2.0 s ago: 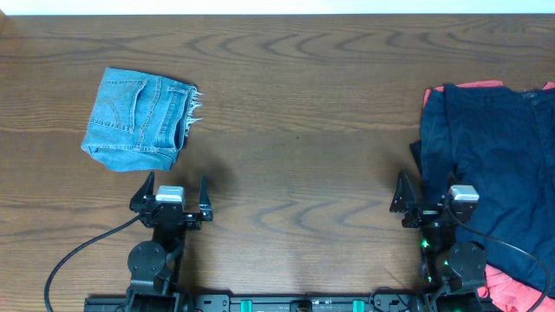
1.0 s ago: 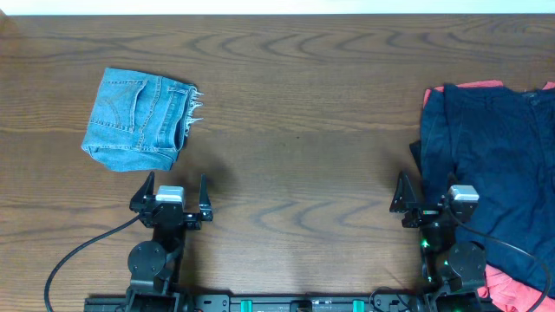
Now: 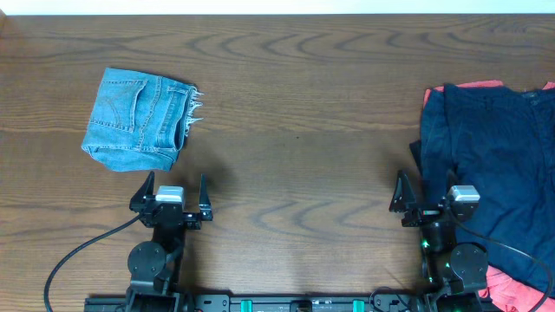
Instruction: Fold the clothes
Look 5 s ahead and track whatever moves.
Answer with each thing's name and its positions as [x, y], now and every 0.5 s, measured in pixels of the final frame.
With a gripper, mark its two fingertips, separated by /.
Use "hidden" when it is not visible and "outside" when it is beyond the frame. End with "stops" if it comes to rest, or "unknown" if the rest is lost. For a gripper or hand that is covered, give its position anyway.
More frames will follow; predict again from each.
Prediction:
robot's left gripper: [155, 173]/[202, 176] [145, 161]/[198, 168] [155, 132]/[206, 142] [172, 128]/[220, 138] [175, 125]/[222, 135] [175, 123]/[222, 134] [172, 116]/[220, 127] [162, 115]/[213, 127] [162, 115]/[213, 127] [162, 113]/[213, 125] [141, 106]/[199, 116]
robot's right gripper: [401, 171]/[446, 171] [390, 173]/[435, 166] [381, 139]/[427, 140] [404, 73]/[440, 82] [419, 84]/[444, 97] [440, 93]/[440, 93] [504, 57]/[504, 57] [487, 47]/[525, 63] [441, 97]/[467, 108] [454, 114]/[454, 114] [522, 73]/[522, 73]

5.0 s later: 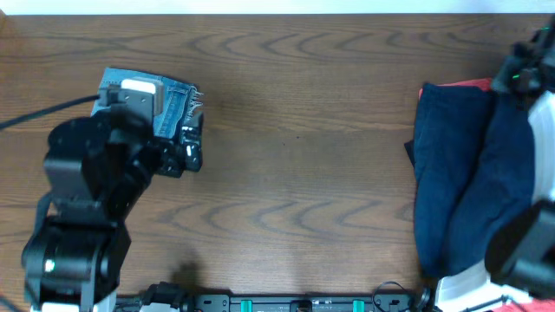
navy blue shorts: [486, 179] [451, 147] [356, 151] [336, 152] [336, 152] [327, 154] [282, 163] [265, 167] stops
folded light blue denim shorts: [140, 120] [140, 120] [140, 120] [140, 120] [140, 120] [137, 120] [123, 121] [117, 122] [116, 122] [112, 118] [103, 111]
robot's left gripper: [141, 106]/[199, 116] [117, 117]/[181, 125] [100, 121]/[167, 124] [177, 98]/[223, 106] [220, 145]/[227, 145] [213, 162]/[214, 162] [147, 201]/[147, 200] [163, 188]/[164, 188] [156, 143]/[158, 143] [164, 142]/[165, 142] [165, 103]/[167, 102]
robot's right gripper: [522, 73]/[522, 73] [409, 37]/[409, 37] [265, 129]/[304, 105] [378, 91]/[420, 98] [395, 106]/[434, 119] [388, 107]/[427, 120] [390, 108]/[431, 121] [380, 105]/[420, 117] [368, 122]/[400, 130] [366, 120]/[400, 129] [365, 118]/[399, 126]

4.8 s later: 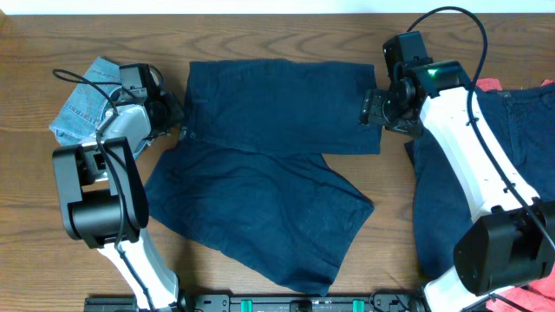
navy blue shorts: [265, 167] [265, 167] [265, 167] [265, 167] [265, 167] [271, 168] [279, 169] [279, 169] [274, 167] [256, 158] [246, 152]
folded light blue denim shorts: [105, 111] [101, 111] [96, 110] stops
robot's left gripper: [173, 112]/[174, 111] [140, 92]/[143, 89] [137, 111]/[150, 104] [144, 153]/[158, 146] [143, 155]/[157, 148] [150, 150]/[165, 144] [149, 141]/[164, 135] [191, 106]/[191, 106] [225, 117]/[226, 117] [171, 120]/[171, 120] [178, 116]/[182, 114]
robot's right gripper: [365, 117]/[399, 126] [366, 118]/[400, 127] [374, 106]/[409, 115] [361, 153]/[383, 159] [357, 128]/[377, 132] [369, 128]/[371, 129] [388, 135]/[414, 140] [360, 137]/[372, 138] [359, 133]/[375, 134] [356, 147]/[372, 149] [335, 173]/[341, 172]

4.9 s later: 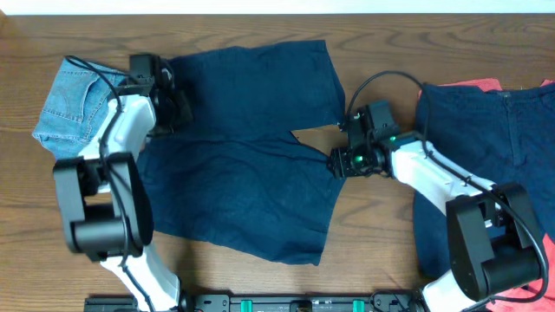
navy blue shorts: [245, 153] [252, 148] [260, 143] [267, 139] [266, 142] [266, 144] [266, 144] [268, 141] stops
robot's left gripper: [182, 118]/[184, 117] [173, 144]/[181, 141] [172, 175]/[182, 172] [173, 200]/[185, 196] [174, 206]/[175, 206] [170, 214]/[173, 213] [176, 194]/[184, 191] [177, 191]/[182, 189] [172, 212]/[185, 207] [176, 233]/[193, 223] [186, 228]/[187, 227]
robot's right gripper: [329, 166]/[346, 164] [365, 140]/[368, 140] [375, 146]/[395, 150] [370, 210]/[388, 217] [379, 226]/[379, 226] [378, 171]/[390, 176] [369, 137]/[385, 141] [380, 118]/[384, 119] [379, 127]/[406, 136] [378, 178]/[406, 191] [376, 199]/[401, 212]

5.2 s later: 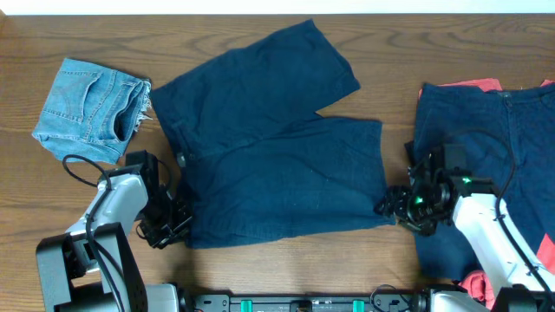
navy blue shorts: [269, 143] [269, 143] [271, 137] [295, 144] [314, 150] [313, 149] [311, 147] [310, 144] [311, 141] [308, 136] [297, 132]
robot's left gripper: [188, 237]/[189, 236] [187, 234]/[187, 234] [180, 228]/[181, 227] [175, 235]/[176, 234] [184, 212]/[185, 211] [228, 163]/[229, 162] [213, 147]/[214, 147] [191, 102]/[192, 102] [222, 133]/[223, 133] [220, 106]/[221, 106] [198, 90]/[199, 90]
robot's right gripper: [376, 211]/[397, 222] [382, 218]/[385, 221] [396, 206]/[396, 206] [429, 138]/[429, 138] [423, 127]/[423, 127] [427, 139]/[427, 139] [433, 163]/[433, 163] [402, 191]/[402, 191] [438, 143]/[439, 144] [397, 142]/[400, 143] [398, 154]/[398, 154]

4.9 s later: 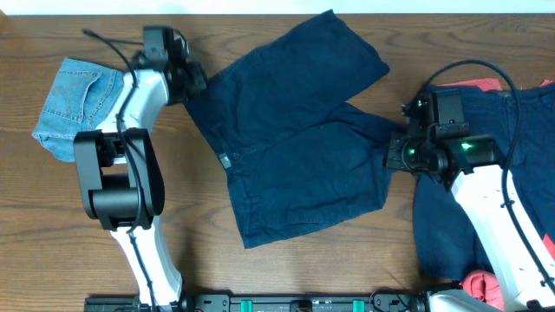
navy blue shorts: [297, 132] [297, 132] [297, 132] [297, 132] [297, 132] [294, 136] [289, 135] [288, 134] [280, 140] [272, 146] [265, 153]
robot's left gripper: [200, 84]/[200, 84] [185, 127]/[187, 126] [213, 211]/[228, 208] [232, 244]/[255, 234] [247, 243]/[255, 238] [240, 249]/[241, 248] [215, 245]/[232, 234] [226, 248]/[245, 233] [234, 237]/[235, 237] [214, 256]/[215, 256] [194, 260]/[195, 259]
robot's right gripper: [391, 153]/[391, 153] [405, 159]/[406, 160] [403, 163]/[406, 164] [403, 163]/[406, 164] [403, 163]/[406, 164] [404, 165]/[407, 166] [403, 165]/[407, 166] [403, 165]/[408, 166] [404, 165]/[408, 166] [408, 172]/[408, 172] [398, 123]/[398, 123]

